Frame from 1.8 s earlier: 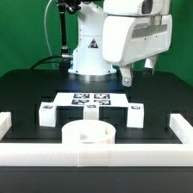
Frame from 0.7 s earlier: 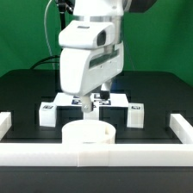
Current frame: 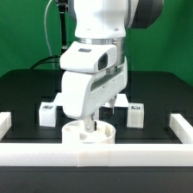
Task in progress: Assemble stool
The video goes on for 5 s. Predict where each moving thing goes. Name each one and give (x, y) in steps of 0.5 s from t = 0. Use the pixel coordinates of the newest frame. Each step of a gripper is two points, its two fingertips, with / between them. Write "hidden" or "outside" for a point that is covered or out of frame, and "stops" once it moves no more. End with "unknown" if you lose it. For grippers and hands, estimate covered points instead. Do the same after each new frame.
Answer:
round white stool seat: (89, 135) (90, 136) (91, 136) (92, 135) (112, 136) (132, 137) (151, 137) (157, 137) (159, 137) stops
gripper: (91, 130)/(106, 117) (93, 134)/(107, 121) (95, 133)/(103, 125) (95, 132)/(102, 125) (108, 134)/(114, 127) (134, 134)/(139, 127) (154, 134)/(159, 128) (161, 134)/(166, 128) (159, 138)/(168, 125) (153, 116)/(163, 104) (127, 108)/(140, 99)

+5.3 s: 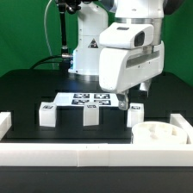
white stool leg with tags: (135, 115) (135, 115) (135, 115) (135, 115) (135, 115) (135, 115) (135, 115) (135, 115) (136, 115) (137, 113) (138, 105)
gripper: (126, 108)/(141, 100) (118, 113)/(146, 108) (120, 111)/(151, 109) (122, 113)/(153, 114) (118, 110)/(149, 112) (122, 110)/(153, 110) (123, 112)/(152, 110) (123, 118)/(152, 117) (130, 119)/(145, 119) (130, 115)/(145, 113) (129, 100)/(145, 97)

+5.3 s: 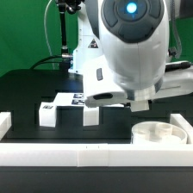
white stool leg with tags: (138, 101) (148, 93) (153, 93) (154, 101) (167, 106) (173, 107) (176, 108) (178, 111) (176, 117) (177, 119) (180, 121)
gripper: (130, 104)/(147, 102) (141, 92)/(160, 89) (144, 94)/(163, 91) (144, 98)/(164, 95) (157, 102)/(177, 99) (160, 103)/(180, 100) (166, 103)/(186, 100) (170, 108)/(189, 105) (167, 113)/(186, 110) (168, 115)/(187, 112) (169, 115)/(188, 112)

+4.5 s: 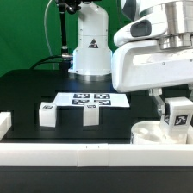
white stool leg with tags: (177, 119) (180, 121) stops
gripper: (168, 115)/(187, 112) (169, 115)/(188, 112) (159, 111)/outside (160, 103)/outside (159, 104)/outside (162, 101)/outside (165, 104)/outside (166, 107)/outside (163, 109)/outside (170, 109)/(187, 106) (170, 108)/(189, 106)

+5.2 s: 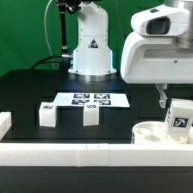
white stool leg with tags: (179, 120) (177, 119) (175, 118) (177, 115) (174, 115) (170, 116) stops
gripper: (169, 106)/(190, 107) (170, 105)/(191, 106) (172, 104)/(191, 107) (184, 104)/outside (191, 104)/outside (190, 94)/outside (182, 92)/outside (180, 92)/outside (175, 89)/outside (177, 93)/outside (173, 99)/(186, 88)

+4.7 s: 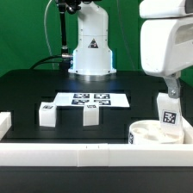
white stool leg with tags: (170, 116) (170, 116) (170, 116) (170, 116) (169, 116) (172, 115) (175, 115) (178, 116) (179, 117) (180, 117) (183, 118)
gripper: (178, 96)/outside (174, 100)/(184, 88) (174, 111)/(181, 98) (175, 112)/(179, 104) (173, 112)/(179, 105) (168, 111)/(184, 106) (167, 110)/(187, 108) (168, 109)/(188, 109) (170, 108)/(186, 111) (172, 108)/(186, 111) (180, 108)/(183, 113)

